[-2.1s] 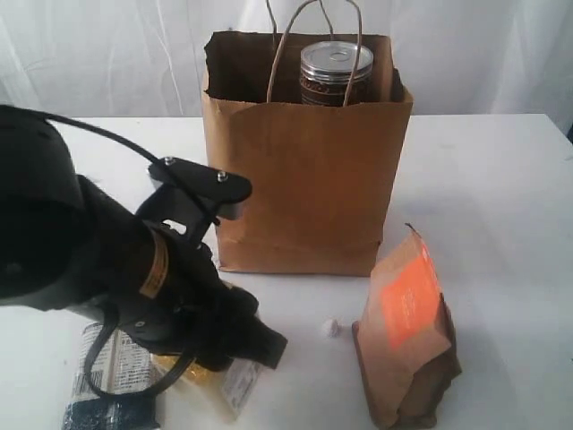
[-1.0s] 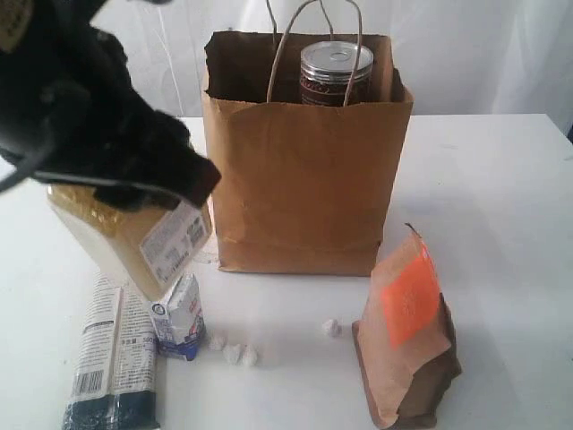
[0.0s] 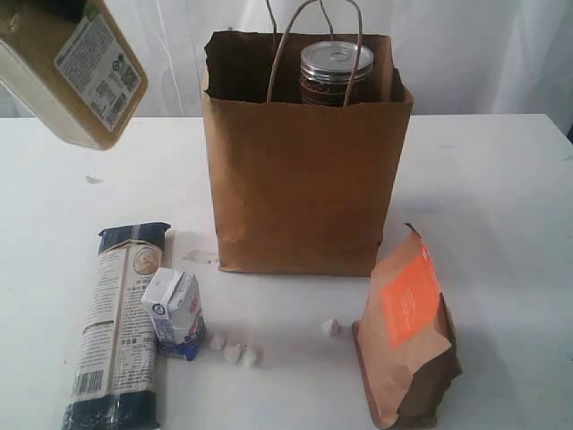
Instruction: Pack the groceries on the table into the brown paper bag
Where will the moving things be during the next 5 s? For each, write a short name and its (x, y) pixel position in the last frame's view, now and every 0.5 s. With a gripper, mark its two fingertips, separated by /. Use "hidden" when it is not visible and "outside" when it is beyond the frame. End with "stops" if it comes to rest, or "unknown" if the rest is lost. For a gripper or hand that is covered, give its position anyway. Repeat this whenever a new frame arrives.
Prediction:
yellow grain bottle: (58, 58) (103, 22) (152, 9) (195, 8) (217, 23) (227, 63) (234, 92) (233, 111) (233, 118) hidden hidden
robot's left gripper: (7, 2)/outside outside outside outside outside (210, 31)/(262, 20) (220, 68)/(269, 68) (227, 88)/(274, 90) (228, 89)/(275, 93) (230, 78)/(282, 81) (230, 59)/(284, 58)

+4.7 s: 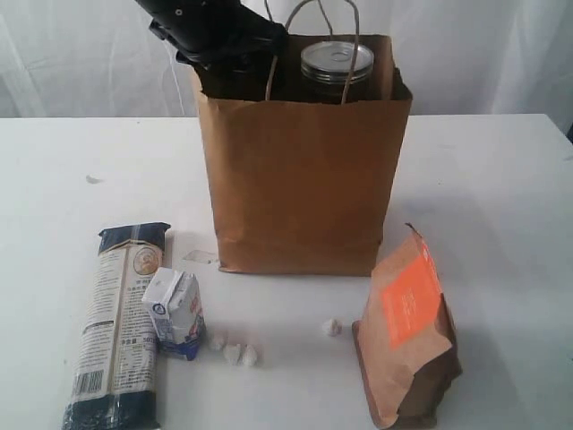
small blue and white milk carton: (175, 314) (175, 314) (175, 314) (175, 314) (175, 314) (175, 314) (175, 314) (173, 315) (170, 317) (137, 237) (115, 105)
long noodle packet: (120, 329) (120, 329) (120, 329) (120, 329) (120, 329) (120, 329) (120, 329) (119, 329) (118, 329) (107, 329) (107, 329)
robot's left gripper: (235, 78)/(287, 80) (225, 39)/(281, 38) (147, 0)/(210, 8) (115, 5)/(167, 1) (85, 272)/(147, 284) (132, 274)/(193, 278) (146, 276)/(205, 279) (152, 296)/(208, 300) (152, 297)/(200, 302) (116, 264)/(166, 276) (78, 67)/(137, 76)

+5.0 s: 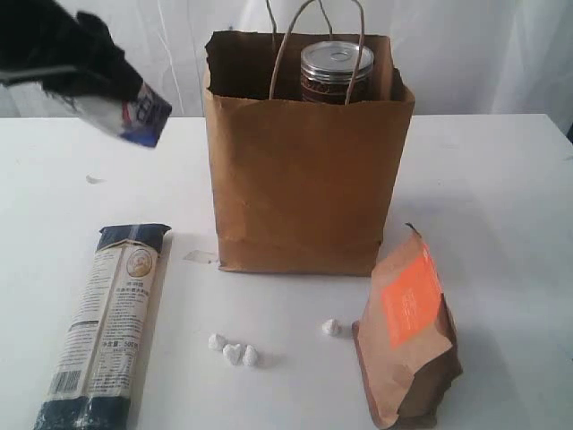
small blue and white milk carton: (115, 105) (148, 2) (190, 7) (213, 31) (226, 49) (237, 61) (241, 73) (236, 85) hidden hidden hidden
robot's left gripper: (78, 67)/(137, 76) outside outside (189, 7)/(240, 6) (205, 12)/(255, 9) (245, 47)/(292, 49) (222, 50)/(267, 63) (224, 67)/(267, 81) (220, 61)/(273, 79) (220, 60)/(273, 78) (200, 46)/(253, 63)

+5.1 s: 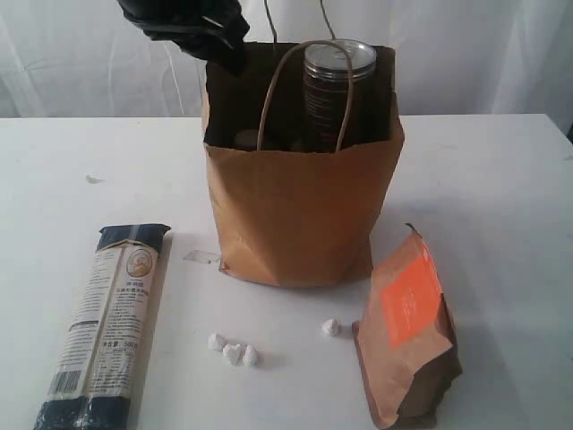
robot's left gripper: (194, 43)/(248, 61) (197, 54)/(226, 66) (189, 10)/(193, 11) outside outside/(1, 306) (23, 338)/(27, 338) (12, 328)/(15, 327) outside outside outside outside

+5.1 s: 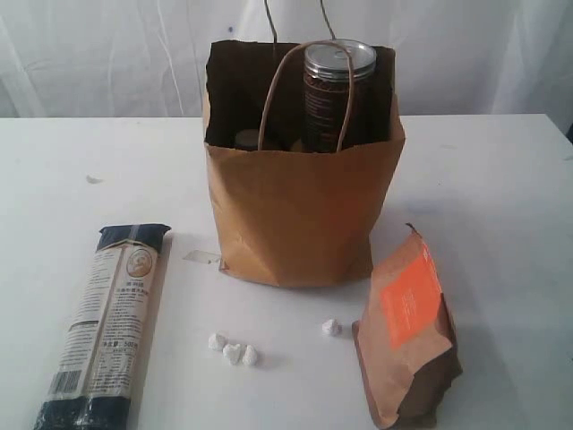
robot's right gripper: outside outside outside outside outside (412, 216)/(441, 156) (333, 336)/(345, 270) (307, 359)/(323, 310) (318, 373)/(331, 328) (321, 361)/(336, 318) (307, 345)/(327, 304)

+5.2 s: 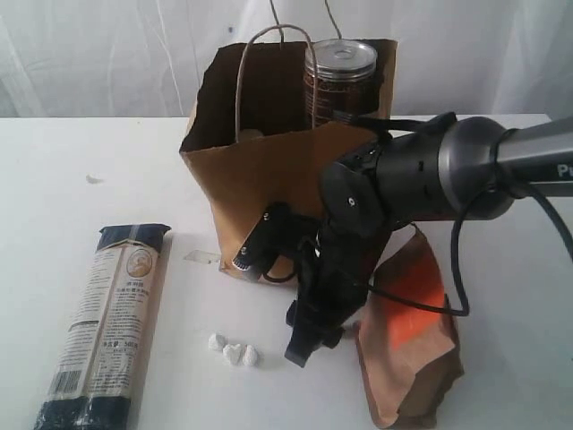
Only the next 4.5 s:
robot's right gripper: (306, 345)/(327, 304) (323, 353)/(345, 315) (311, 348)/(329, 320) (320, 332)/(326, 323) (346, 303)/(353, 294) (373, 147)/(383, 138) (345, 89)/(355, 82) (322, 109)/(365, 76) (385, 86)/(432, 56) (333, 389)/(356, 331)

